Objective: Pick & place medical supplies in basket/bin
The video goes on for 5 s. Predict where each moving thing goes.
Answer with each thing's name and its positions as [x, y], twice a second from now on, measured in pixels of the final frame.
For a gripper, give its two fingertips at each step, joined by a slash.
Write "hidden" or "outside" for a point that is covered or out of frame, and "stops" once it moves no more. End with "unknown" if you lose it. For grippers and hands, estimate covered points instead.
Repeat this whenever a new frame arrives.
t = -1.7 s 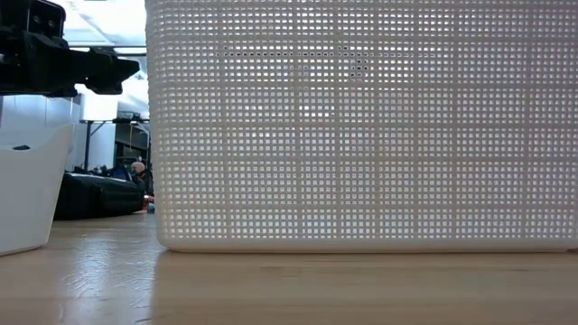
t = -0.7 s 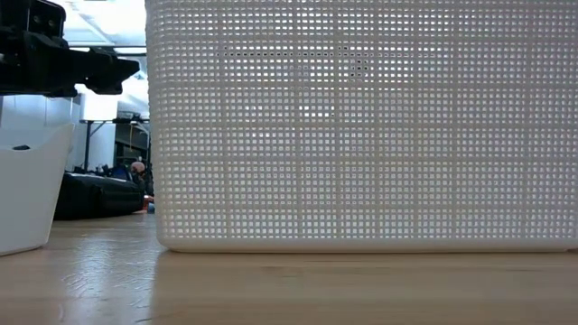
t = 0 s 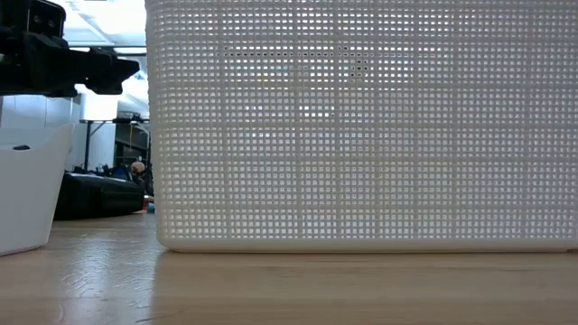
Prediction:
white mesh basket: [367, 121] [367, 121] [367, 121] [363, 121] [359, 121] [354, 121] [345, 121] [336, 121] [332, 121] stops
right gripper: outside outside outside outside outside outside outside [564, 147]/[572, 147] [562, 151]/[568, 150] [540, 139]/[547, 138] [496, 94]/[505, 97]

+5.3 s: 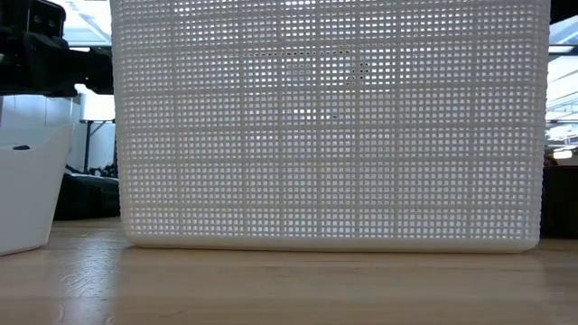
white mesh basket: [331, 121] [302, 122] [302, 122] [296, 123] stops
right gripper: [471, 56]/[480, 61] [447, 38]/[456, 43] [441, 29]/[450, 34] [435, 20]/[444, 25] [441, 25]/[450, 31] stops

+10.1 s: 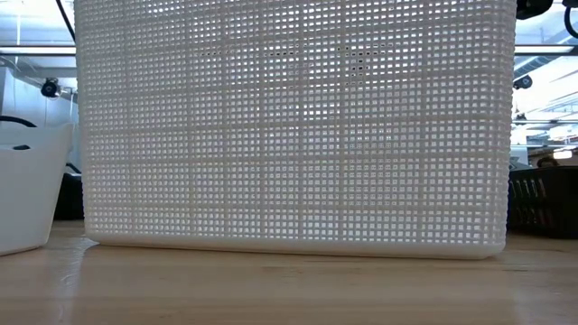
white plastic bin: [27, 191] [27, 191] [27, 191] [27, 191] [27, 191] [27, 191] [8, 185] stops

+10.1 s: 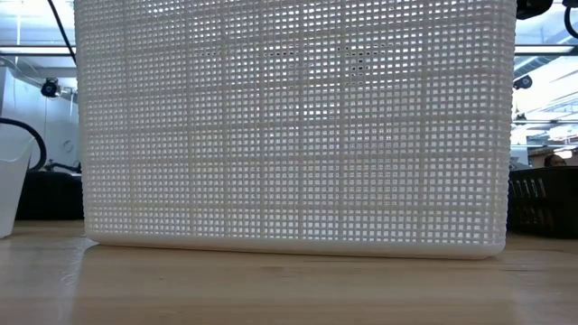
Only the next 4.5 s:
purple bandage roll: hidden hidden hidden hidden hidden hidden hidden [287, 63] [225, 45] [163, 27]

